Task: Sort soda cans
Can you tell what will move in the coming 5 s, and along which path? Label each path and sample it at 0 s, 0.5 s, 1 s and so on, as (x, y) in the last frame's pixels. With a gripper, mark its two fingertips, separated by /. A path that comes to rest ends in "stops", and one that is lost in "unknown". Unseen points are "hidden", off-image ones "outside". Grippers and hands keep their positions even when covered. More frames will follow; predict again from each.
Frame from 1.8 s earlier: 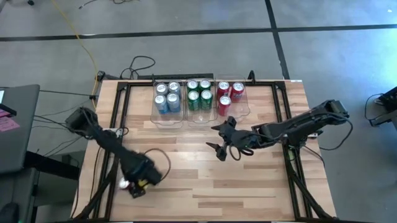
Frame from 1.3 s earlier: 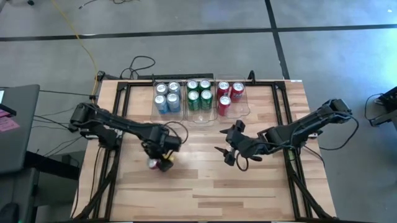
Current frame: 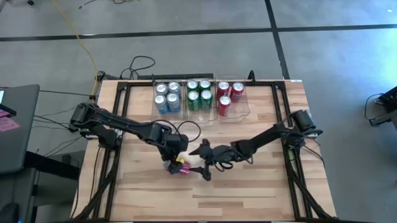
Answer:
red soda can: (177, 167) (182, 167) (182, 168) (181, 168) (180, 168) (180, 168) (181, 164) (185, 156) stops
robot's left gripper: (173, 162)/(178, 172) (178, 162)/(181, 173) (179, 163)/(182, 174) (176, 164)/(179, 176) (174, 159)/(178, 170) (177, 155)/(179, 167) (180, 153)/(182, 167) (168, 140)/(173, 156) (181, 143)/(182, 159) (189, 145)/(190, 161) (190, 148)/(190, 162)
robot's right gripper: (189, 170)/(190, 155) (184, 176)/(183, 161) (184, 176)/(183, 164) (182, 178)/(180, 166) (181, 176)/(179, 163) (181, 176)/(178, 164) (181, 176)/(179, 164) (188, 163)/(185, 151) (190, 161)/(187, 148) (190, 161)/(187, 149) (189, 162)/(186, 151)

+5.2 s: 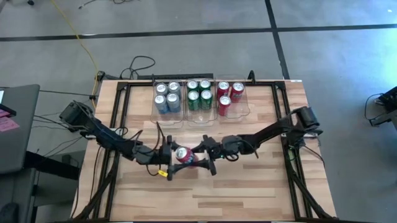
red soda can: (187, 157) (186, 158) (185, 160) (188, 164) (189, 167) (190, 166) (189, 166) (188, 164) (211, 144) (234, 112) (235, 109)
robot's left gripper: (190, 151)/(190, 165) (189, 151)/(190, 165) (187, 153)/(188, 167) (191, 159)/(192, 172) (193, 158)/(194, 175) (193, 158)/(194, 175) (190, 157)/(191, 175) (187, 155)/(190, 172) (174, 146)/(181, 162) (170, 135)/(177, 150) (164, 131)/(172, 144)
robot's right gripper: (190, 163)/(189, 152) (202, 153)/(204, 142) (197, 161)/(197, 148) (192, 163)/(192, 150) (193, 169)/(191, 153) (189, 170)/(187, 154) (185, 172)/(183, 157) (187, 169)/(186, 157) (207, 150)/(207, 138) (229, 116)/(232, 105) (238, 101)/(243, 93)

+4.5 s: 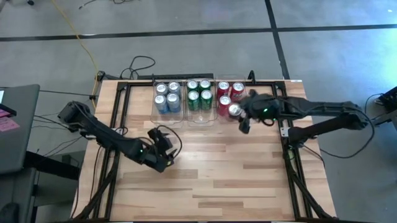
red soda can: (234, 112) (235, 109) (235, 105) stops
robot's left gripper: (170, 135)/(177, 150) (164, 131)/(172, 144) (163, 130)/(171, 142) (163, 130)/(171, 142) (164, 131)/(172, 143) (169, 129)/(176, 142) (174, 122)/(177, 130) (165, 120)/(165, 120) (155, 120)/(155, 120) (152, 124)/(152, 124) (152, 124)/(152, 124)
robot's right gripper: (229, 116)/(232, 105) (238, 101)/(243, 93) (233, 103)/(238, 95) (229, 104)/(236, 95) (233, 103)/(240, 94) (239, 106)/(244, 98) (237, 115)/(237, 115) (236, 134)/(236, 133) (246, 127)/(246, 127) (249, 124)/(249, 124) (257, 125)/(257, 125)

